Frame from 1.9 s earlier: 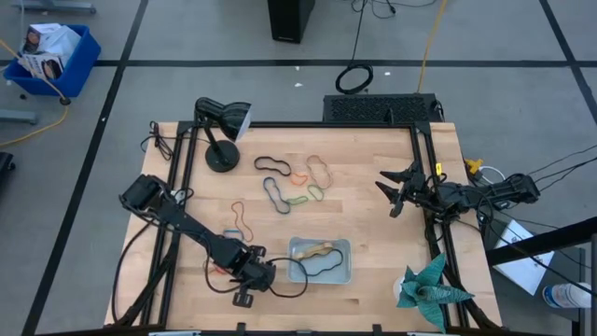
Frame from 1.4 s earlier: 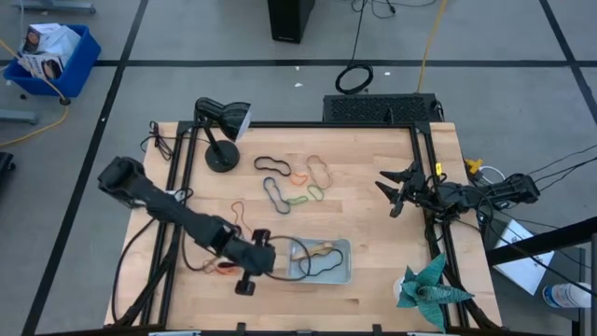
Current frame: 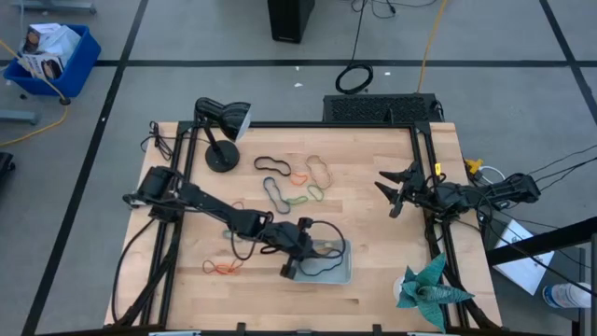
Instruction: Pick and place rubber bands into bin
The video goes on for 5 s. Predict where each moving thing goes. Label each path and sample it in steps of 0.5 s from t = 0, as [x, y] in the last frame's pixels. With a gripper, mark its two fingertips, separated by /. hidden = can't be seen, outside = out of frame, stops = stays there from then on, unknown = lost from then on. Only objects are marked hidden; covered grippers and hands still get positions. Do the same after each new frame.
robot's left gripper: [319, 257]/[318, 258] [320, 254]/[319, 257] [321, 254]/[320, 258] [321, 249]/[319, 260] [302, 239]/[300, 251] [261, 244]/[257, 255] [240, 259]/[238, 270] [225, 264]/[225, 275] stops

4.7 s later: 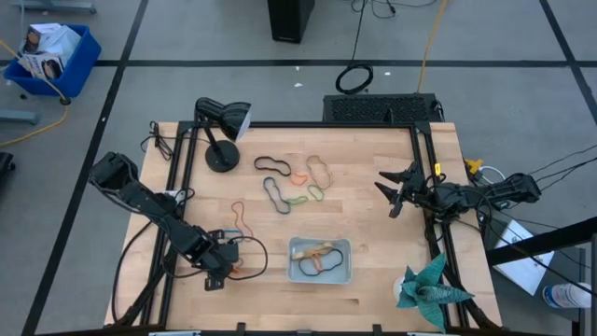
robot's left gripper: [226, 262]/[226, 272] [227, 262]/[227, 272] [227, 266]/[227, 266] [227, 266]/[227, 267] [226, 271]/[226, 274] [231, 268]/[231, 272] [231, 268]/[231, 271] [233, 265]/[234, 275] [246, 270]/[246, 282] [240, 272]/[243, 283] [238, 270]/[241, 280]

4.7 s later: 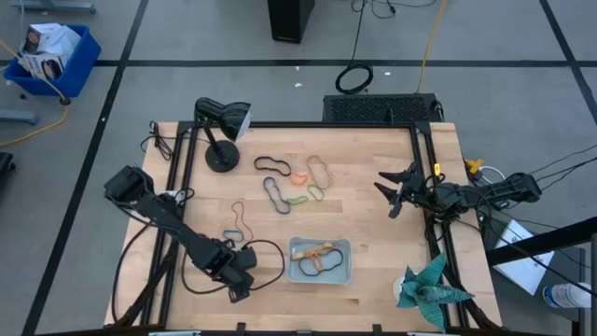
orange rubber band: hidden hidden hidden hidden hidden [260, 267] [298, 252] [312, 251] [314, 254] [312, 259] [312, 263]
robot's left gripper: [240, 270]/[243, 281] [240, 269]/[243, 279] [241, 269]/[244, 279] [241, 269]/[243, 276] [241, 271]/[242, 271] [263, 270]/[263, 270] [298, 257]/[298, 258] [306, 259]/[306, 259] [306, 256]/[306, 256] [307, 253]/[307, 258] [296, 246]/[294, 258]

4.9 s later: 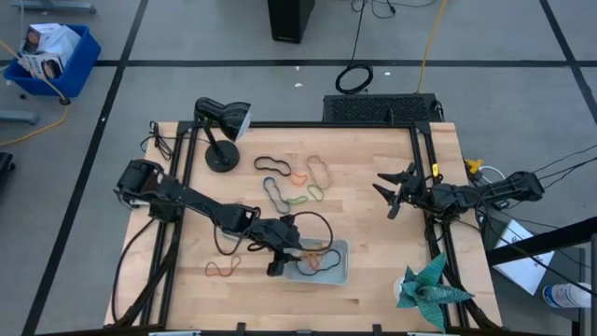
robot's left gripper: [302, 250]/[300, 261] [261, 236]/[260, 248] [235, 262]/[236, 274] [224, 270]/[226, 282] [227, 266]/[229, 277] [225, 269]/[227, 280] [226, 270]/[229, 281] [232, 274]/[234, 286] [231, 272]/[234, 283] stops

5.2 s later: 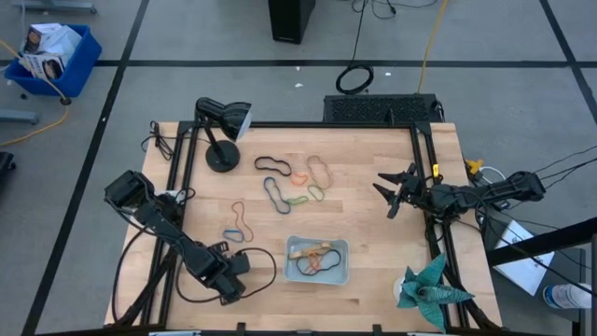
red rubber band: hidden hidden [274, 256] [293, 250] [302, 251] [307, 255] [309, 258] stops
robot's left gripper: [231, 274]/[232, 277] [235, 276]/[235, 276] [262, 267]/[262, 267] [291, 248]/[291, 248] [302, 258]/[302, 258] [302, 260]/[302, 261] [303, 254]/[302, 259] [286, 237]/[283, 249] [268, 221]/[266, 233] [258, 208]/[257, 219] [261, 205]/[260, 217]
robot's right gripper: [374, 184]/[378, 175] [374, 184]/[378, 175] [374, 184]/[378, 175] [374, 184]/[378, 175] [374, 184]/[378, 175] [374, 184]/[378, 175] [374, 184]/[378, 175] [375, 181]/[379, 173] [379, 171]/[384, 162] [356, 151]/[364, 143] [327, 147]/[334, 140]

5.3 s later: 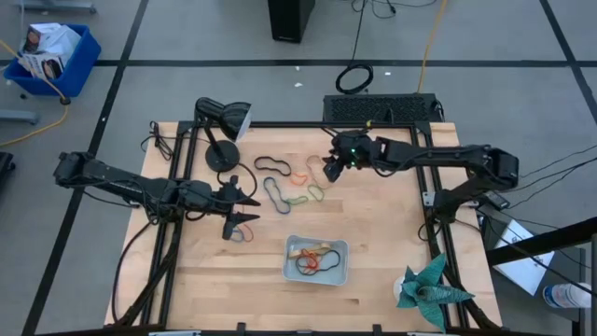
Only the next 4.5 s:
tan rubber band: [319, 172] [319, 172] [319, 172] [319, 172] [319, 172] [319, 172] [324, 173] [329, 180] [318, 210] [303, 244]
robot's right gripper: [322, 155]/[328, 149] [319, 162]/[327, 152] [320, 163]/[328, 155] [321, 170]/[330, 163] [325, 173]/[329, 170] [328, 175]/[328, 175] [328, 159]/[328, 159] [335, 160]/[335, 160] [325, 218]/[325, 218] [320, 261]/[320, 260]

